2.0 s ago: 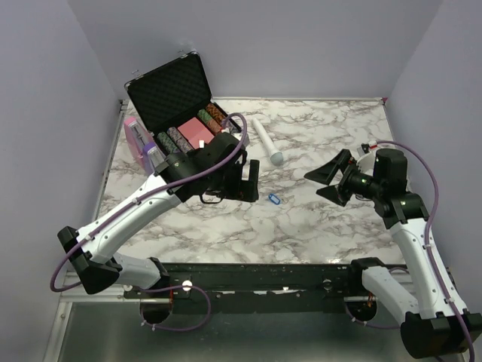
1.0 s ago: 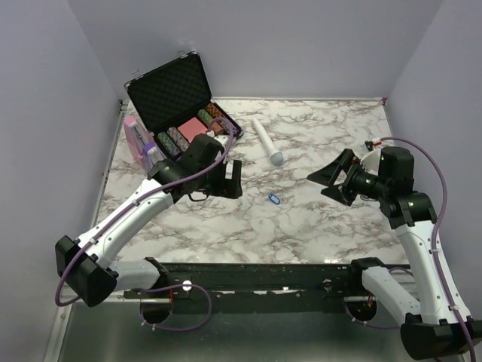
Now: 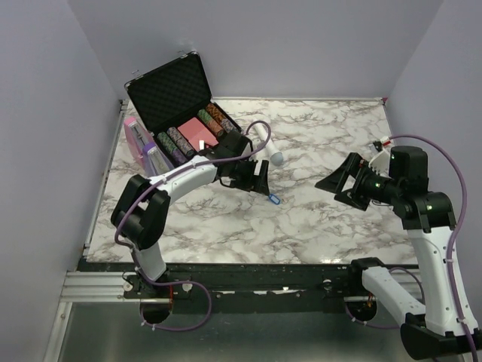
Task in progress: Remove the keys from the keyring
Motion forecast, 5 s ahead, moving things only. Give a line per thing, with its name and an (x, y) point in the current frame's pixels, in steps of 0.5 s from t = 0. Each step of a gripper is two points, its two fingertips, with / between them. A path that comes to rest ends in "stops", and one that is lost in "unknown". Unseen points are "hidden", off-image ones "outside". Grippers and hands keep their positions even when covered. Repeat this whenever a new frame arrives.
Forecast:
keyring with blue tag and key: (275, 199) (275, 199) (275, 199) (275, 199) (275, 199) (276, 200) (277, 184) (276, 165) (278, 151) (288, 137) (300, 127)
robot's left gripper: (252, 191)/(269, 195) (260, 193)/(274, 194) (266, 196)/(278, 195) (271, 198)/(279, 197) (275, 199)/(281, 199) (278, 199)/(278, 199) (279, 181)/(279, 181) (276, 161)/(276, 161) (277, 144)/(277, 144) (286, 132)/(286, 132) (300, 117)/(300, 117)
robot's right gripper: (318, 184)/(335, 196) (322, 189)/(341, 201) (322, 192)/(342, 204) (321, 193)/(342, 204) (322, 193)/(342, 204) (322, 194)/(343, 205) (319, 176)/(337, 188) (309, 145)/(316, 159) (316, 121)/(309, 133) (323, 111)/(306, 121) (319, 113)/(297, 120)

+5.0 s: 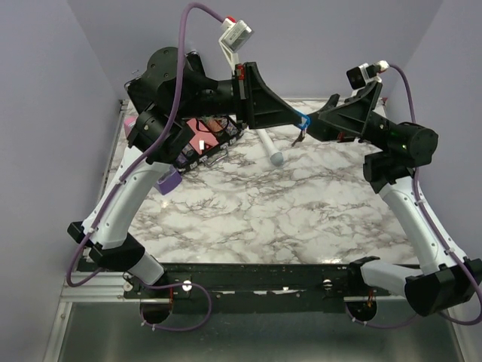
keyring with blue tag and key: (300, 127) (309, 117) (311, 113) (311, 109) (310, 108) (309, 107) (308, 107) (306, 104) (305, 104) (303, 109) (297, 125)
robot's left gripper: (301, 116)/(301, 116) (304, 107)/(304, 107) (309, 100)/(309, 100) (308, 96)/(308, 96) (306, 93)/(306, 93) (306, 92)/(306, 92) (306, 90)/(306, 90) (303, 87)/(303, 87) (302, 87)/(302, 87) (298, 90)/(298, 90) (270, 101)/(278, 115)
robot's right gripper: (318, 114)/(295, 121) (324, 111)/(293, 116) (329, 109)/(298, 111) (325, 108)/(304, 109) (323, 107)/(306, 108) (319, 107)/(307, 108) (312, 106)/(303, 107) (308, 106)/(301, 107) (306, 106)/(302, 107) (303, 107)/(303, 107) (293, 120)/(293, 120)

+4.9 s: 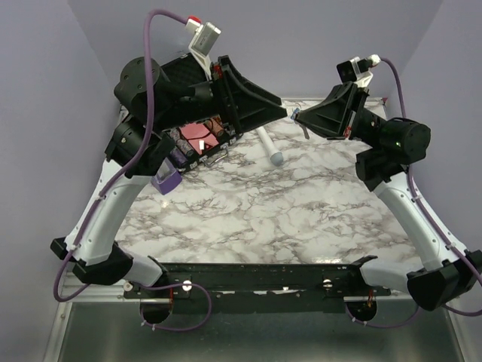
keyring with blue tag and key: (299, 120) (292, 140) (288, 164) (288, 164) (288, 164) (288, 162) (288, 164) (287, 162) (287, 153) (288, 144) (289, 135)
robot's left gripper: (281, 99)/(285, 108) (248, 113)/(260, 130) (260, 129)/(267, 141) (275, 141)/(277, 146) (280, 148)/(281, 150) (281, 148)/(281, 149) (282, 149)/(282, 149) (282, 151)/(282, 151) (281, 147)/(281, 147) (286, 135)/(286, 135) (286, 123)/(286, 123)
robot's right gripper: (296, 115)/(296, 115) (291, 130)/(291, 130) (287, 158)/(287, 158) (288, 159)/(288, 159) (286, 157)/(286, 157) (286, 157)/(286, 157) (286, 157)/(286, 157) (285, 155)/(285, 155) (285, 149)/(285, 149) (287, 137)/(287, 137) (288, 125)/(288, 125)

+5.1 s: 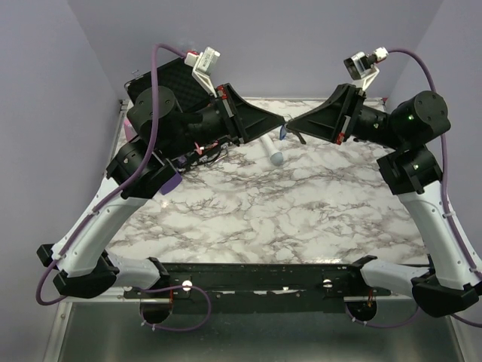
keyring with blue tag and key: (289, 132) (288, 125) (285, 126) (280, 136) (278, 146) (276, 150) (275, 150) (275, 151) (275, 149) (276, 141) (275, 128)
robot's left gripper: (286, 120)/(286, 120) (285, 113)/(285, 113) (266, 135)/(280, 139) (232, 127)/(247, 137) (255, 130)/(262, 136) (262, 127)/(266, 130) (268, 130)/(270, 131) (270, 134)/(271, 135) (271, 136)/(271, 136) (274, 126)/(274, 126) (273, 113)/(273, 113)
robot's right gripper: (288, 122)/(288, 122) (286, 114)/(286, 114) (283, 117)/(283, 117) (278, 131)/(278, 131) (275, 138)/(275, 138) (273, 142)/(273, 142) (272, 143)/(272, 143) (271, 142)/(271, 142) (270, 141)/(270, 141) (273, 130)/(273, 130) (272, 116)/(272, 116)

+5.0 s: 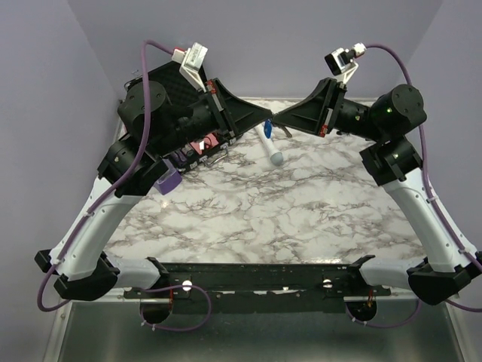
keyring with blue tag and key: (275, 128) (274, 127) (272, 144) (276, 151) (276, 150) (276, 144) (279, 131) (279, 128) (278, 129) (274, 144) (273, 148)
robot's left gripper: (273, 113)/(273, 113) (258, 122)/(274, 121) (245, 117)/(256, 124) (265, 131)/(268, 135) (268, 136)/(268, 136) (273, 131)/(273, 131) (276, 114)/(276, 114) (275, 107)/(275, 107) (257, 120)/(272, 120) (252, 116)/(260, 122) (263, 134)/(266, 137)
robot's right gripper: (272, 117)/(272, 117) (272, 117)/(272, 117) (271, 133)/(271, 133) (272, 138)/(272, 138) (271, 138)/(271, 138) (274, 133)/(274, 133) (277, 116)/(277, 116) (276, 110)/(276, 110) (276, 116)/(276, 116) (270, 133)/(270, 133) (270, 136)/(270, 136)

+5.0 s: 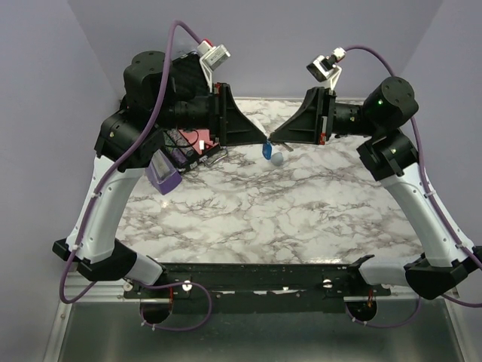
keyring with blue tag and key: (273, 149) (272, 149) (276, 138) (282, 123) (283, 127) (279, 140) (279, 150) (280, 146) (279, 137) (279, 126) (279, 118)
robot's left gripper: (264, 135)/(267, 138) (268, 137)/(268, 137) (274, 121)/(274, 121) (274, 108)/(274, 108) (270, 116)/(275, 116) (251, 116)/(262, 121) (272, 129)/(276, 132) (273, 137)/(273, 137) (273, 130)/(273, 130) (275, 108)/(275, 108) (273, 99)/(273, 99)
robot's right gripper: (270, 136)/(270, 136) (271, 136)/(271, 136) (274, 119)/(274, 119) (274, 106)/(274, 106) (276, 110)/(276, 110) (276, 126)/(276, 126) (276, 137)/(276, 137) (275, 137)/(275, 137) (275, 129)/(275, 129) (275, 109)/(275, 109) (275, 100)/(275, 100)

